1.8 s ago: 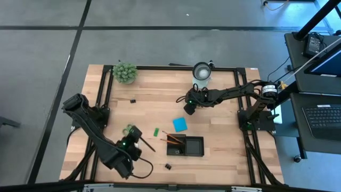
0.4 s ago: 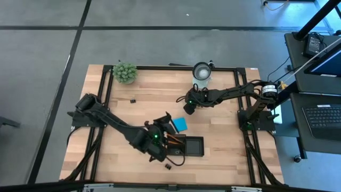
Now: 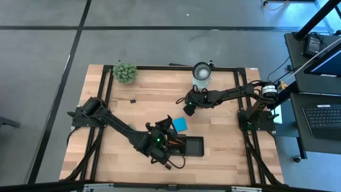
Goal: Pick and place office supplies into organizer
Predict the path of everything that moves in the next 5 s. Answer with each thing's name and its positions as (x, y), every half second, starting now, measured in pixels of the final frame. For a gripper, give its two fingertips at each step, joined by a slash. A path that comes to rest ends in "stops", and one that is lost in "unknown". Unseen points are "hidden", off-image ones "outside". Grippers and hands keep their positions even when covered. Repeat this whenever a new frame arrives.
black pen: (174, 127) (176, 132) (176, 133) (176, 135) (177, 136) (177, 137) (177, 138) stops
robot's left gripper: (171, 118)/(170, 118) (175, 124)/(174, 123) (175, 125)/(174, 124) (174, 129)/(173, 128) (175, 128)/(174, 127) (176, 129)/(175, 128) (177, 129)/(175, 128) (178, 131)/(176, 130) (172, 121)/(172, 124) (139, 109)/(142, 113) (128, 121)/(129, 125)

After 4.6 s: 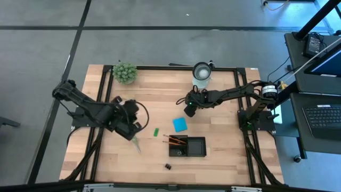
green-handled scissors: (132, 137) (132, 137) (132, 137) (132, 137) (132, 137) (132, 137) (133, 134) (136, 125) (149, 113) (161, 110) (170, 116)
robot's left gripper: (133, 109)/(136, 112) (130, 120)/(130, 124) (130, 127)/(130, 130) (124, 132)/(122, 137) (127, 133)/(125, 137) (124, 132)/(123, 135) (124, 134)/(123, 134) (129, 125)/(129, 125) (141, 110)/(141, 110) (156, 104)/(156, 104) (166, 109)/(166, 109)
robot's right gripper: (190, 105)/(195, 100) (187, 104)/(192, 99) (185, 104)/(189, 98) (183, 103)/(187, 97) stops

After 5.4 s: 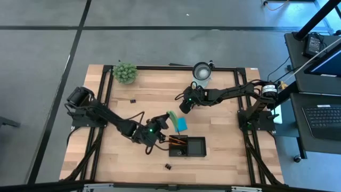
green-handled scissors: (174, 121) (174, 125) (176, 126) stops
robot's left gripper: (169, 114)/(169, 114) (170, 118)/(169, 118) (172, 118)/(171, 118) (173, 121)/(173, 121) stops
robot's right gripper: (183, 101)/(188, 96) (183, 101)/(188, 96) (183, 101)/(188, 96) (183, 101)/(188, 96) (183, 101)/(188, 96) (180, 105)/(184, 100) (181, 122)/(183, 114) (183, 139)/(181, 130) (178, 137)/(178, 128) (175, 134)/(176, 126) (173, 133)/(174, 126)

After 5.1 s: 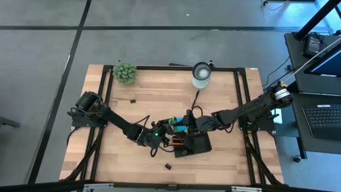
green-handled scissors: (175, 127) (175, 128) (176, 128) (176, 129) (176, 129) (176, 129) (176, 129) (176, 129) (176, 129) (178, 131) (178, 136)
robot's left gripper: (175, 119)/(174, 118) (175, 119)/(174, 119) (175, 119)/(174, 119) (175, 120)/(174, 120) (175, 120)/(174, 120) (175, 120)/(174, 120) (175, 120)/(174, 119) (175, 119)/(174, 119) (175, 119)/(174, 119) (168, 113)/(168, 113) (161, 103)/(162, 104)
robot's right gripper: (173, 133)/(174, 125) (173, 134)/(174, 126) (175, 131)/(176, 123) (180, 124)/(182, 117) (178, 121)/(181, 114) (176, 122)/(178, 115) (175, 123)/(177, 118) (176, 121)/(176, 120) (176, 121)/(176, 120) (176, 123)/(176, 122) (177, 129)/(177, 129)

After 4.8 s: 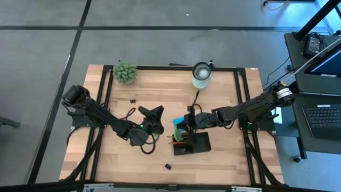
robot's left gripper: (162, 106)/(163, 107) (161, 100)/(162, 102) (161, 101)/(163, 102) (160, 101)/(162, 103) (162, 101)/(164, 103) (168, 95)/(170, 97) (165, 93)/(166, 95) (164, 93)/(165, 95) (163, 92)/(164, 94) (163, 92)/(164, 94) (162, 89)/(163, 91)
robot's right gripper: (176, 127)/(176, 127) (178, 130)/(178, 129) (178, 130)/(178, 128) (178, 128)/(178, 125) (193, 106)/(194, 104) (196, 93)/(200, 91) (192, 92)/(197, 91) (195, 91)/(200, 94) (196, 94)/(201, 97) stops

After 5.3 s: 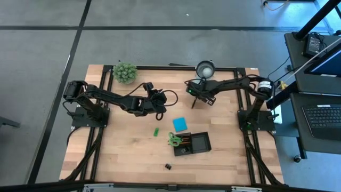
robot's right gripper: (197, 95)/(202, 98) (196, 95)/(201, 98) (197, 95)/(202, 98) (197, 95)/(202, 98) (196, 95)/(201, 97) (197, 94)/(202, 96) (198, 93)/(202, 95) (196, 94)/(199, 95) (196, 96)/(198, 97) (197, 96)/(198, 96) (191, 93)/(192, 92)

